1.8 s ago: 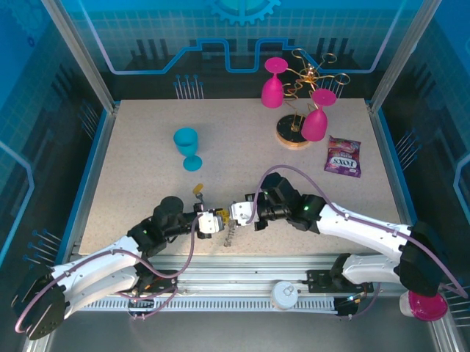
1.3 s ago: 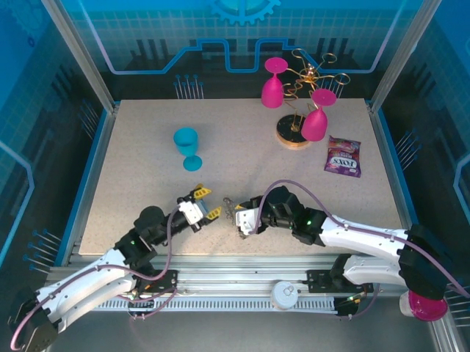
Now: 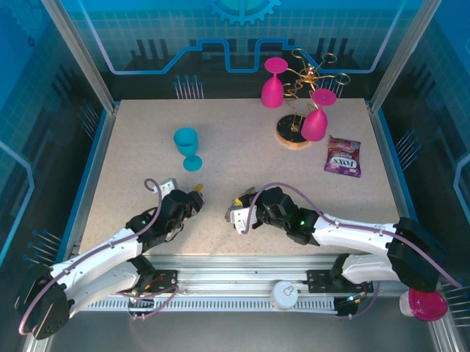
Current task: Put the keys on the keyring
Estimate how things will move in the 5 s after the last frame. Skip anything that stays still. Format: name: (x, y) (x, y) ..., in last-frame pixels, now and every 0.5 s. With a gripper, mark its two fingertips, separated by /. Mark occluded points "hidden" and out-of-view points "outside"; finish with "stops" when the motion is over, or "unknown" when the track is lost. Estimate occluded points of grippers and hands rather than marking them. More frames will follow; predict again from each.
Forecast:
metal disc with keyrings: (241, 205) (231, 209) (221, 214) (221, 215) (221, 215) (223, 212) (227, 210) (235, 209) (231, 216) stops
robot's left gripper: (183, 203)/(196, 196) (184, 205)/(197, 198) (185, 205)/(197, 198) (186, 207)/(199, 200) (187, 208)/(200, 202) (193, 203)/(204, 198) (211, 200)/(222, 204) (220, 204)/(228, 213) (222, 200)/(227, 207) (228, 200)/(231, 206) (232, 205)/(232, 205)
robot's right gripper: (238, 201)/(238, 200) (235, 213)/(234, 213) (236, 217)/(236, 216) (237, 218)/(237, 217) (237, 218)/(237, 218) (236, 207)/(236, 207) (237, 199)/(237, 199) (237, 198)/(237, 198) (236, 204)/(236, 203) stops

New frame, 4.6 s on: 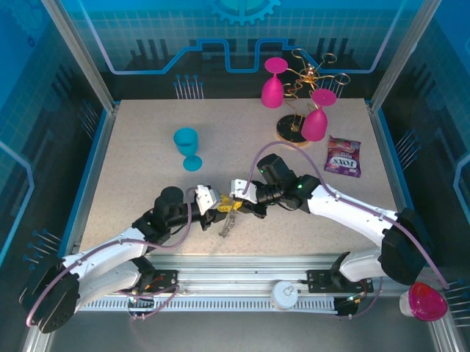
metal disc with keyrings: (233, 216) (233, 215) (232, 214) (232, 213) (233, 210) (231, 209) (231, 208) (231, 208) (235, 196) (239, 168) (244, 181)
robot's left gripper: (229, 201)/(232, 207) (232, 205)/(232, 205) (231, 199)/(231, 199) (230, 199)/(230, 199) (230, 198)/(230, 198) (230, 197)/(230, 197) (229, 196)/(229, 196) (229, 196)/(229, 196) (225, 193)/(230, 201) (205, 174)/(221, 188) (208, 171)/(221, 180)
robot's right gripper: (235, 207)/(235, 206) (235, 205)/(235, 205) (235, 201)/(237, 191) (248, 191)/(255, 191) (240, 198)/(244, 207) (234, 199)/(236, 205) (234, 197)/(235, 202) (234, 199)/(234, 200) (240, 198)/(240, 198) (241, 170)/(241, 170) (248, 181)/(248, 181)

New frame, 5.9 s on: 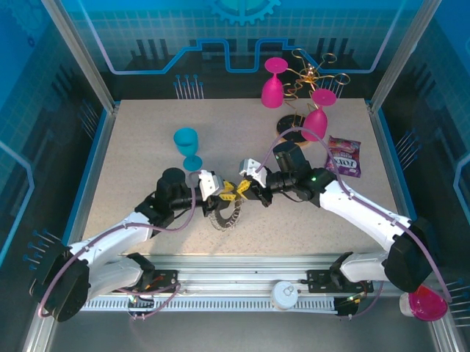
metal disc with keyrings: (227, 212) (238, 208) (237, 212) (242, 213) (245, 213) (245, 213) (246, 212) (247, 212) (247, 212) (247, 212) (250, 209)
robot's left gripper: (233, 188)/(235, 196) (237, 192)/(238, 196) (236, 202)/(237, 202) (236, 205)/(236, 207) (235, 204)/(236, 208) (235, 208)/(235, 209) (235, 208)/(235, 209) (235, 208)/(235, 208) (235, 205)/(237, 210) (237, 208)/(237, 209) (240, 204)/(240, 204)
robot's right gripper: (239, 191)/(239, 191) (237, 193)/(237, 193) (235, 199)/(235, 199) (236, 202)/(236, 202) (236, 206)/(236, 205) (235, 208)/(235, 207) (236, 209)/(236, 206) (239, 209)/(239, 207) (240, 210)/(240, 210) (241, 212)/(241, 205) (243, 207)/(244, 201)

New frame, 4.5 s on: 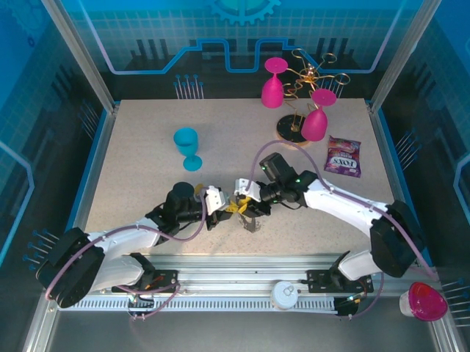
metal disc with keyrings: (247, 212) (250, 209) (246, 210) (243, 212) (242, 212) (240, 213) stops
robot's right gripper: (241, 212)/(241, 205) (243, 207)/(244, 202) (248, 204)/(249, 199) (244, 205)/(245, 200) (243, 203)/(243, 202) (241, 204)/(241, 203) (246, 205)/(247, 201) (241, 204)/(242, 199) (240, 203)/(240, 203) (238, 205)/(238, 204) (241, 207)/(241, 201)

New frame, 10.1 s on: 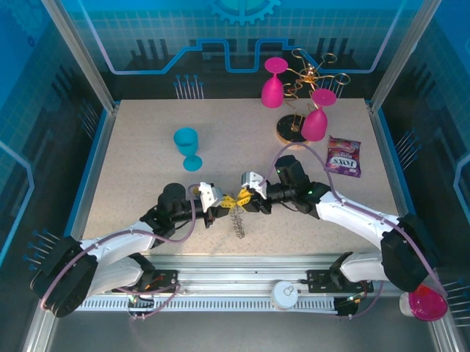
robot's right gripper: (238, 203)/(238, 199) (239, 202)/(239, 202) (239, 205)/(239, 205) (239, 206)/(238, 201) (241, 205)/(242, 199) (238, 201)/(238, 201) (239, 201)/(239, 201) (237, 205)/(237, 205) (246, 207)/(246, 198) (250, 202)/(251, 195) (251, 197)/(253, 190)

